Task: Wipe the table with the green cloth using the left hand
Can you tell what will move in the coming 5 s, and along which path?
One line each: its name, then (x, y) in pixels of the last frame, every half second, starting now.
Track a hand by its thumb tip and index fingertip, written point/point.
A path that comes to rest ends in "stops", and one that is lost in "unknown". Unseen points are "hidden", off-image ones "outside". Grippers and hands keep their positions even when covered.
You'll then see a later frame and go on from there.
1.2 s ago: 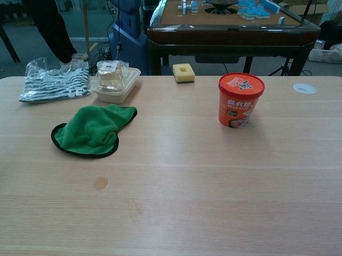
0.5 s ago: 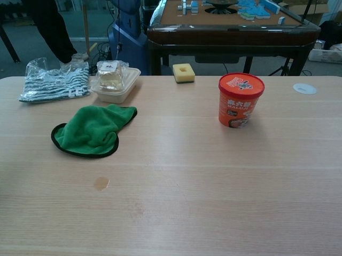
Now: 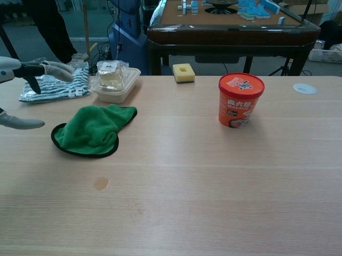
green cloth with black trim: (93, 131) (93, 131) (93, 131) (93, 131) (89, 135) (85, 156) (92, 187) (85, 187) (74, 177) (86, 199) (93, 202)
left robot hand: (44, 123)/(72, 79) (80, 129)/(103, 94) (85, 132)/(104, 100) (92, 137)/(109, 108) (95, 145)/(107, 120) (99, 164)/(109, 140) (106, 198)/(121, 170) (98, 195)/(112, 166) (88, 183)/(102, 155) (99, 214)/(117, 184) (105, 214)/(123, 184)

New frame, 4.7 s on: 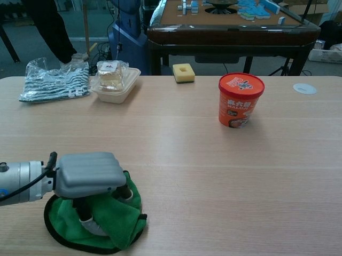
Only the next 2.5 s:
green cloth with black trim: (96, 215) (91, 193) (89, 153) (95, 124) (100, 123) (100, 125)
left robot hand: (107, 235)/(128, 202) (103, 201)/(119, 172) (96, 151)/(104, 127) (94, 114)/(100, 89) (84, 107)/(94, 73) (40, 112)/(49, 68)

